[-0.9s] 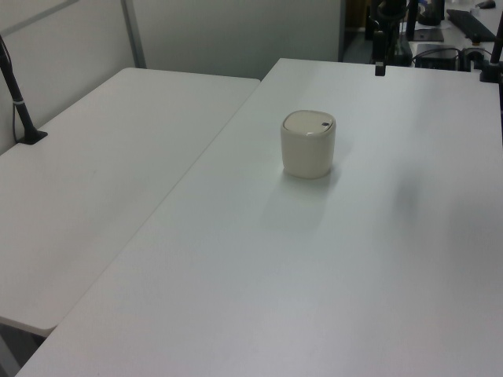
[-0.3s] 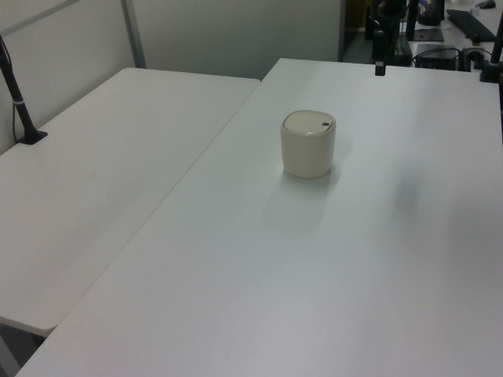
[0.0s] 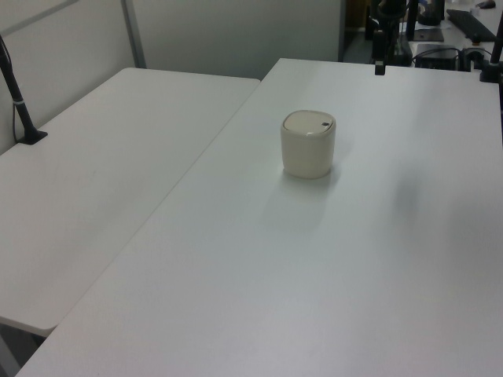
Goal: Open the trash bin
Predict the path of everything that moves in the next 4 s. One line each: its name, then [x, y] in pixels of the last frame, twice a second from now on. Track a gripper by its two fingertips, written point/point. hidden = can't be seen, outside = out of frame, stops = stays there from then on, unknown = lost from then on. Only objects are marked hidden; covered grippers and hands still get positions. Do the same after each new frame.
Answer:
gripper: [389, 61]/[380, 75] [386, 69]/[381, 77] [363, 81]/[363, 81] [338, 90]/[338, 90] [328, 111]/[328, 112] [323, 122]/[322, 122] [320, 125]/[320, 125] [319, 126]/[319, 126] [346, 93]/[344, 96]

